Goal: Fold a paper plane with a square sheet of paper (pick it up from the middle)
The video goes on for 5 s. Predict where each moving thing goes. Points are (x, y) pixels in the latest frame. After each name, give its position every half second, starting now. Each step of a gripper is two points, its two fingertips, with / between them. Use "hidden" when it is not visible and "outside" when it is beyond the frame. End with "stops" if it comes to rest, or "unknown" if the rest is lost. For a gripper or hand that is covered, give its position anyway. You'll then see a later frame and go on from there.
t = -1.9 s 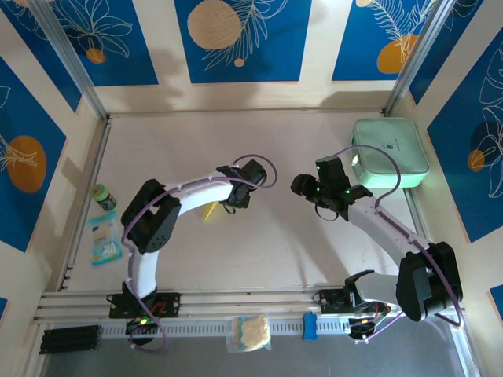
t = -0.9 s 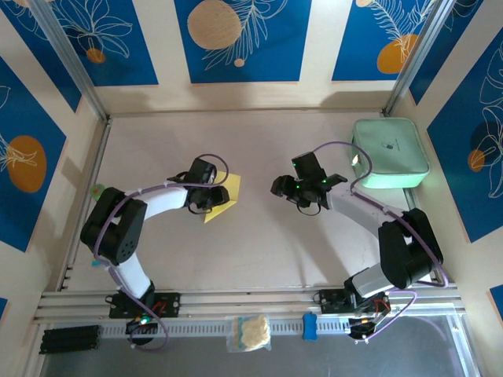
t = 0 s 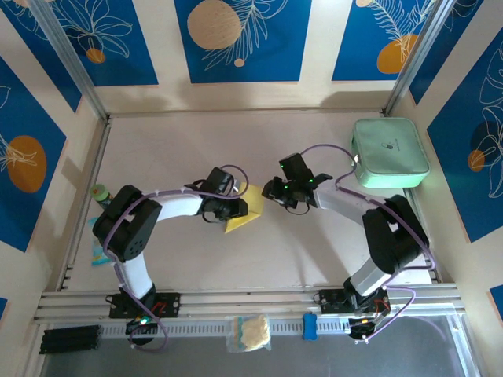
folded yellow paper: (244, 206) (244, 206) (244, 206) (244, 206) (244, 206) (244, 206) (244, 206) (242, 204) (240, 203) (257, 203) (267, 203)
robot's left gripper: (241, 214)/(246, 213) (240, 208)/(243, 208) (234, 212)/(235, 212) (233, 213)/(234, 213) (233, 213)/(234, 212) (233, 213)/(234, 213) (233, 213)/(234, 212) (232, 214)/(233, 214) (229, 210)/(232, 208) (235, 201)/(249, 205) (252, 207)/(260, 219)
robot's right gripper: (266, 194)/(274, 198) (254, 203)/(257, 204) (254, 205)/(258, 206) (260, 205)/(268, 211) (257, 211)/(262, 215) (256, 211)/(261, 215) (252, 209)/(256, 212) (251, 207)/(254, 209) (253, 204)/(254, 204) (270, 197)/(270, 197) (276, 204)/(276, 204)

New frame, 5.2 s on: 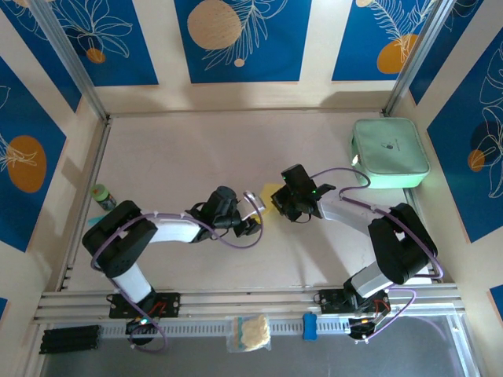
robot's left gripper: (257, 211)/(263, 222) (259, 218)/(261, 224) (259, 220)/(260, 223) (259, 218)/(261, 221) (259, 218)/(261, 223) (261, 215)/(264, 221) (262, 218)/(265, 223) (262, 217)/(264, 221) (262, 219)/(262, 220) (261, 222)/(261, 223) (264, 222)/(265, 223)
robot's right gripper: (278, 205)/(278, 205) (277, 205)/(277, 205) (274, 203)/(279, 209) (275, 206)/(282, 215) (278, 210)/(279, 212) (278, 210)/(279, 211) (278, 211)/(278, 212) (278, 211)/(278, 212) (275, 207)/(281, 215) (283, 194)/(294, 207) (288, 199)/(301, 208)

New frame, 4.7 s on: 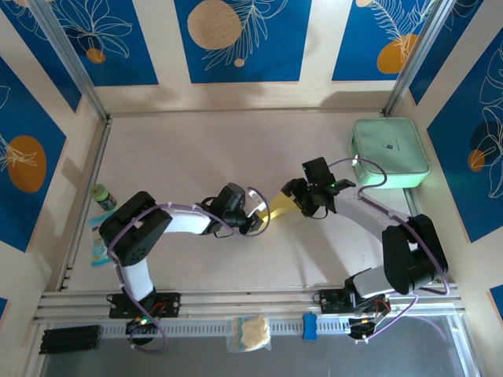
folded yellow paper: (274, 210) (272, 213) (269, 210) (265, 207) (265, 207) (264, 209) (262, 211) (261, 211) (259, 212) stops
robot's left gripper: (262, 222)/(263, 222) (265, 222)/(265, 222) (262, 218)/(262, 218) (259, 218)/(259, 218) (258, 216)/(259, 216) (257, 217)/(258, 217) (255, 217)/(258, 216) (253, 217)/(257, 215) (249, 216)/(253, 214) (246, 215)/(251, 212) (245, 215)/(253, 211)
robot's right gripper: (287, 193)/(298, 205) (288, 203)/(301, 212) (284, 208)/(296, 215) (273, 207)/(285, 213) (267, 205)/(279, 210) stops

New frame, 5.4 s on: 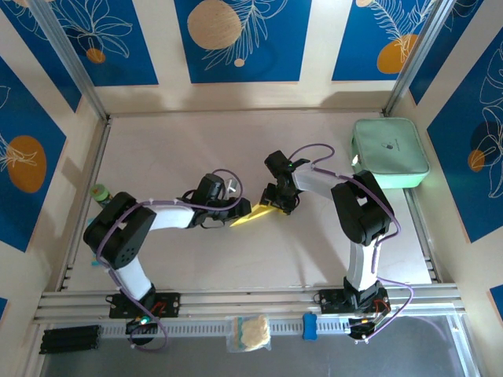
robot's left gripper: (243, 212)/(251, 209) (236, 215)/(245, 215) (237, 221)/(242, 222) (238, 222)/(242, 222) (237, 223)/(243, 222) (246, 214)/(251, 214) (253, 219)/(255, 218) stops
robot's right gripper: (267, 207)/(281, 212) (267, 207)/(281, 212) (267, 207)/(280, 212) (266, 207)/(281, 212) (265, 208)/(281, 212) (266, 208)/(281, 212) (266, 209)/(281, 213) (266, 209)/(281, 213) (266, 209)/(281, 213) (266, 209)/(281, 213) (269, 196)/(284, 202)

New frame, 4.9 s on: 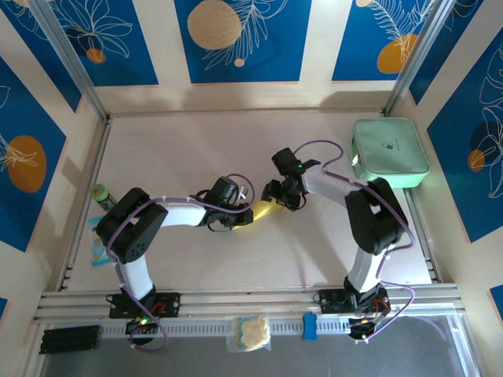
robot's left gripper: (251, 220)/(253, 219) (251, 220)/(253, 220) (251, 220)/(253, 220) (251, 220)/(252, 219) (249, 216)/(251, 216) (247, 220)/(248, 220) (244, 219)/(246, 219) (237, 224)/(238, 224) (236, 220)/(237, 219) (248, 220)/(249, 220) (245, 222)/(246, 222)
robot's right gripper: (268, 201)/(284, 206) (262, 201)/(268, 203) (256, 206)/(261, 207) (258, 208)/(262, 209) (259, 207)/(262, 208) (259, 207)/(262, 208) (259, 207)/(262, 208) (258, 206)/(262, 207) (257, 206)/(261, 207) (253, 204)/(256, 204) (254, 204)/(257, 204)

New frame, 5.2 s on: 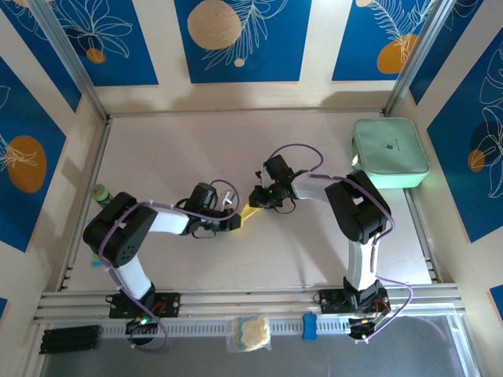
robot's left gripper: (241, 224)/(242, 224) (237, 220)/(238, 220) (242, 218)/(243, 218) (242, 218)/(242, 218) (240, 217)/(241, 217) (239, 218)/(240, 218) (239, 218)/(239, 218) (240, 219)/(240, 219) (248, 211)/(248, 211) (244, 218)/(244, 218) (230, 236)/(231, 236)
robot's right gripper: (253, 205)/(256, 205) (250, 207)/(253, 207) (249, 207)/(252, 208) (252, 207)/(253, 207) (256, 206)/(256, 206) (279, 191)/(279, 191) (269, 189)/(270, 189) (256, 205)/(256, 205) stops

